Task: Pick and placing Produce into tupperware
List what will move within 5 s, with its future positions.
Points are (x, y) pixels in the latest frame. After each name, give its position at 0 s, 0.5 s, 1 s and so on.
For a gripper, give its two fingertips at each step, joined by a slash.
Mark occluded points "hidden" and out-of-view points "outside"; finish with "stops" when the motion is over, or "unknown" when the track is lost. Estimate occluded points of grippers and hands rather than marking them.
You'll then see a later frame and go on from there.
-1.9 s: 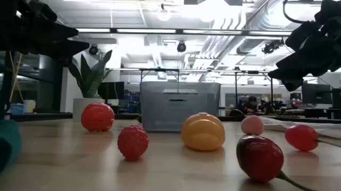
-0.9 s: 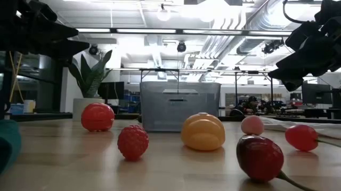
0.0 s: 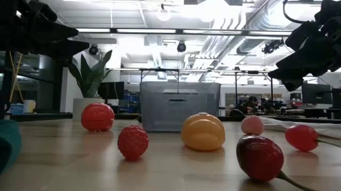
robot's left gripper: (88, 45)/(78, 34) (88, 45)/(78, 34) (88, 45)/(78, 34) (87, 48)/(79, 30) (86, 45)/(81, 23) (86, 47)/(83, 24) (89, 50)/(86, 29) (88, 29)/(83, 12) outside outside outside
robot's right gripper: (276, 69)/(269, 77) (276, 69)/(269, 77) (276, 69)/(269, 77) (274, 63)/(268, 74) (255, 43)/(255, 57) (254, 58)/(256, 71) (254, 58)/(255, 65) (255, 37)/(254, 41) outside outside outside

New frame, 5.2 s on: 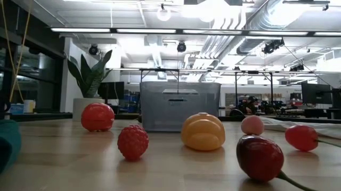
small pink peach: (253, 125) (253, 125) (253, 125) (253, 125) (253, 125) (253, 125) (253, 125) (253, 125) (253, 125) (242, 125) (242, 125)
robot's right gripper: outside (238, 7)/(238, 9) (234, 15)/(234, 18) (238, 32)/(238, 35) (233, 35)/(232, 38) (223, 44)/(223, 46) (232, 63)/(232, 69) (240, 92)/(239, 96) (252, 110)/(250, 114) (245, 116)/(245, 118) (235, 113)/(236, 116)

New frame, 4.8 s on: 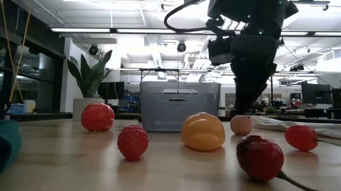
small pink peach: (241, 125) (242, 125) (242, 125) (243, 125) (243, 125) (245, 110) (237, 60) (217, 31) (194, 47) (183, 58) (177, 68)
robot's right gripper: (239, 114)/(240, 117) (238, 118)/(239, 122) (237, 120)/(239, 123) (240, 130)/(242, 133) (239, 132)/(241, 133) (242, 112)/(243, 115) (230, 59)/(233, 67) (208, 28)/(210, 37) (188, 46)/(191, 54) (178, 59)/(180, 65) (174, 70)/(176, 74)

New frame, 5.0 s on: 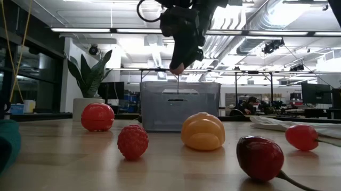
small pink peach: (177, 68) (180, 70) (180, 70) (179, 73) (178, 77) (178, 88) (178, 99) (177, 109) (177, 114) (177, 118) (175, 120)
robot's right gripper: (174, 70)/(176, 74) (176, 71)/(179, 75) (177, 73)/(179, 76) (176, 75)/(178, 79) (174, 79)/(176, 82) (175, 95)/(177, 97) (176, 108)/(178, 109) (175, 111)/(177, 113) (175, 120)/(177, 121) stops

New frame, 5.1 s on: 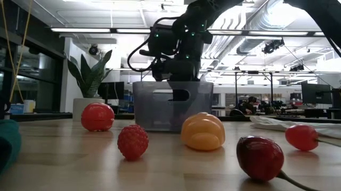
robot's left gripper: outside outside outside outside (89, 6)/(87, 1) (102, 27)/(101, 21) (114, 25)/(112, 17) (108, 53)/(98, 40) (102, 82)/(86, 72) (106, 96)/(89, 89) (107, 99)/(90, 93)
robot's right gripper: (176, 117)/(178, 120) (158, 78)/(161, 84) (185, 76)/(186, 80) (194, 65)/(198, 68) (211, 81)/(214, 83) (214, 66)/(218, 71) (233, 44)/(233, 55) (243, 37)/(242, 49) stops

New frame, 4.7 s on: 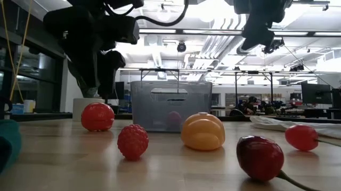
robot's left gripper: (110, 95)/(93, 89) (109, 103)/(92, 98) (105, 112)/(87, 110) (109, 111)/(92, 110) (107, 115)/(89, 114) (108, 117)/(90, 117) (109, 118)/(91, 119) (106, 120)/(87, 121) stops

